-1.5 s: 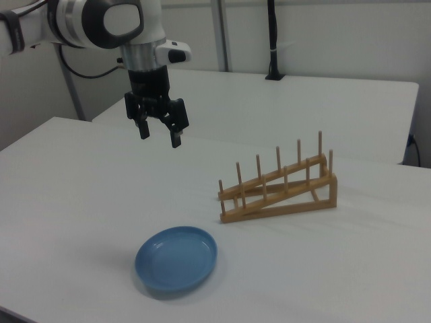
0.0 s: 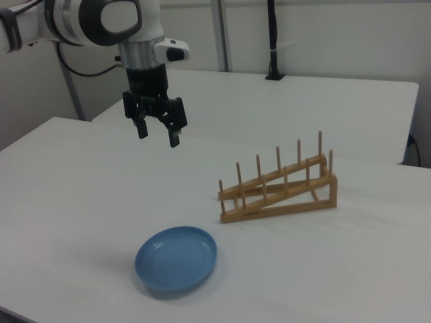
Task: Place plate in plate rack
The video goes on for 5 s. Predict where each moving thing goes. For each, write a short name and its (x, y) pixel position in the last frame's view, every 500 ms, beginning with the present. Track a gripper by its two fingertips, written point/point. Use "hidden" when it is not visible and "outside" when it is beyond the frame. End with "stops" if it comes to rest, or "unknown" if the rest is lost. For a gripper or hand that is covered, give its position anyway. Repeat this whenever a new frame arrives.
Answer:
blue plate: (176, 259) (176, 259) (176, 259) (176, 259) (176, 259) (175, 254) (173, 247) (169, 227) (184, 199) (210, 164) (237, 129)
gripper: (175, 146)/(146, 138) (179, 154)/(150, 146) (206, 195)/(175, 187) (215, 230)/(181, 222) (232, 246)/(200, 240) (222, 251)/(202, 247) (213, 250)/(211, 250) (210, 243)/(208, 243) (207, 192)/(205, 192) (229, 138)/(228, 138) (258, 107)/(256, 108)

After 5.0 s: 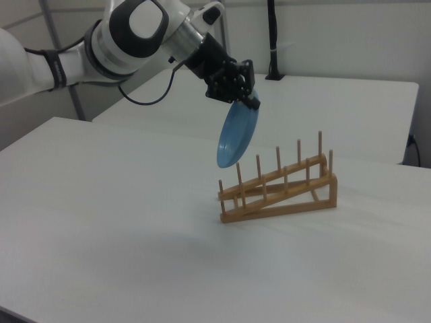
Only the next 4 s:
blue plate: (238, 129) (252, 132) (267, 136) (261, 142) (256, 149) (254, 159) (254, 164) (255, 168) (255, 168)
gripper: (258, 106)/(257, 107) (277, 112)/(276, 114) (281, 111)/(280, 112) (278, 115)/(277, 116) (268, 124)/(267, 125) (268, 129)/(264, 133) (268, 138)/(255, 149) (266, 133)/(253, 143) (236, 118)/(213, 126)

